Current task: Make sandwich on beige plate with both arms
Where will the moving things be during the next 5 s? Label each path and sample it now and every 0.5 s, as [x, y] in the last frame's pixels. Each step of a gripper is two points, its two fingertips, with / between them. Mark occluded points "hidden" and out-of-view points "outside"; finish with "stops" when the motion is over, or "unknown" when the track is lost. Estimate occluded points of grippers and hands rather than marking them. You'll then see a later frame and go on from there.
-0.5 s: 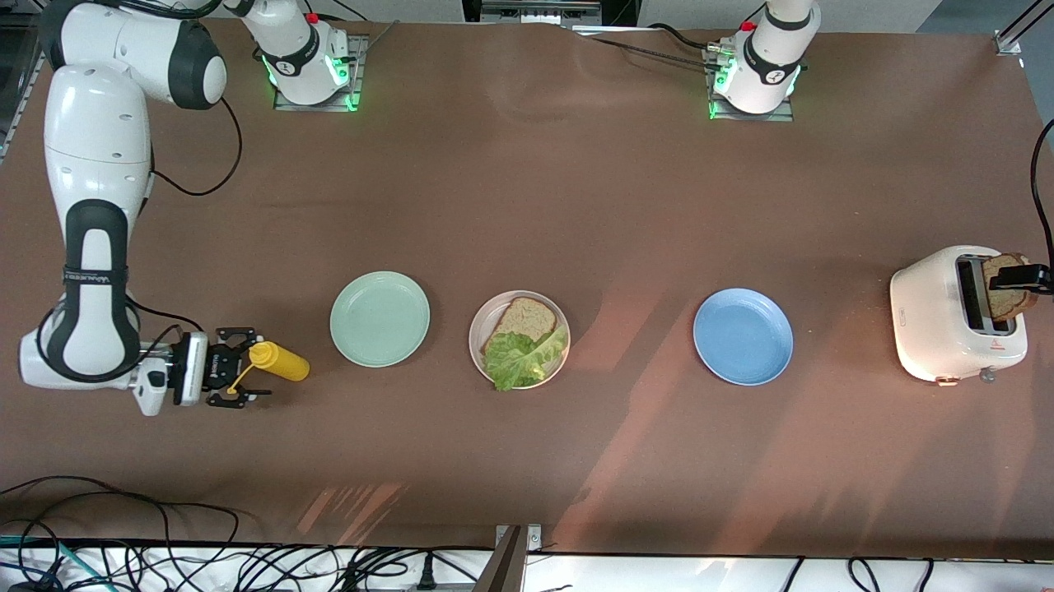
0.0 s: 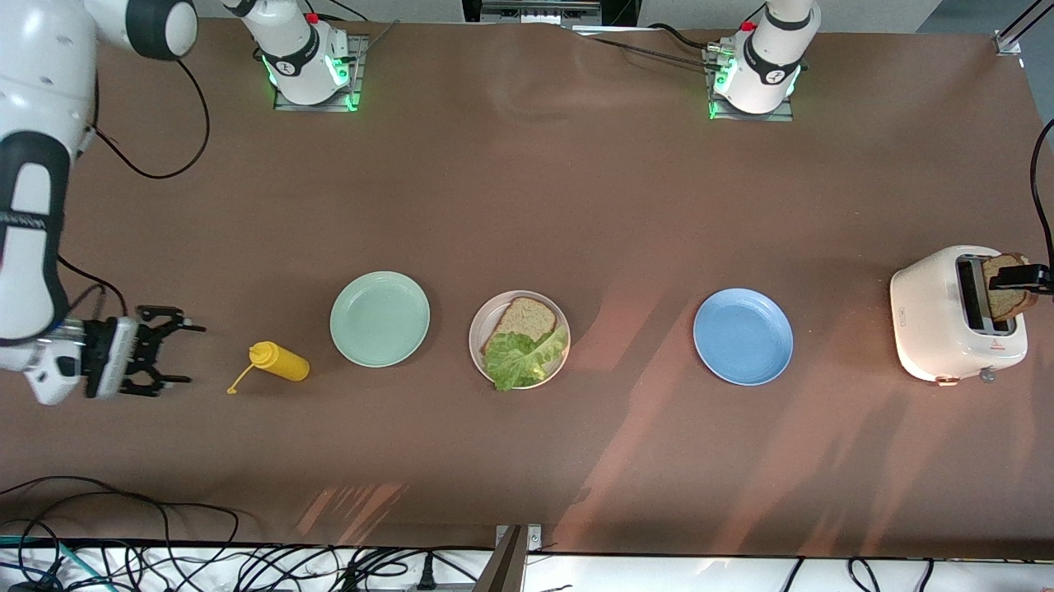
toasted bread slice: [1006, 286] [1006, 286] [1006, 286] [1006, 286] [1008, 286] [1010, 288] [1010, 291] [1014, 293] [1019, 294] [1019, 311] [946, 330]
robot's left gripper: [995, 284]/outside [996, 283]/outside [997, 283]/outside [997, 282]/outside [1000, 275]/outside [1010, 267]/outside [994, 266]/[1039, 271] [1019, 263]/[1028, 264] [1034, 270]/[1043, 271] outside [970, 290]/[976, 290]
robot's right gripper: [187, 376]/[201, 330] [117, 335]/[160, 300] [156, 303]/[208, 286] [160, 294]/[215, 283] [159, 291]/[217, 284] [59, 244]/[127, 239] [74, 248]/[140, 243] [86, 247]/[152, 240] stops

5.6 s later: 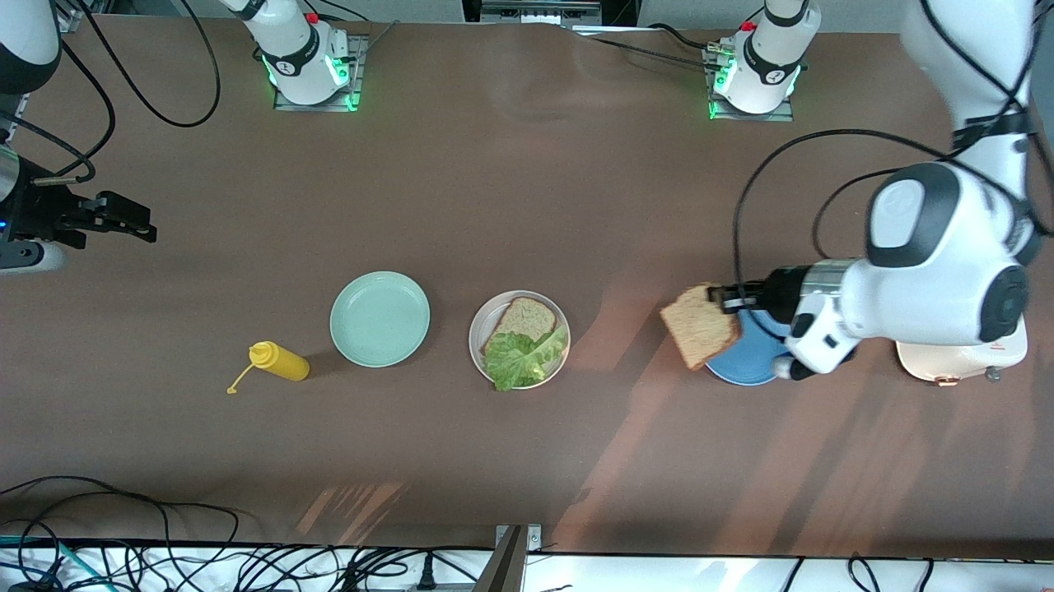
toasted bread slice: [700, 326] [601, 345] [564, 348] [526, 350] [516, 350] [518, 348] [526, 345] stops
robot's left gripper: [711, 292]/[715, 291] [600, 314]/[603, 313] [533, 337]/[536, 335] [515, 323]/[518, 322] [511, 320]/[514, 318] [509, 318]/[527, 310] [514, 315]/[548, 299] [530, 312]/[566, 296] [602, 326]/[642, 310] [712, 334]/[760, 323] [786, 326]/[844, 321]

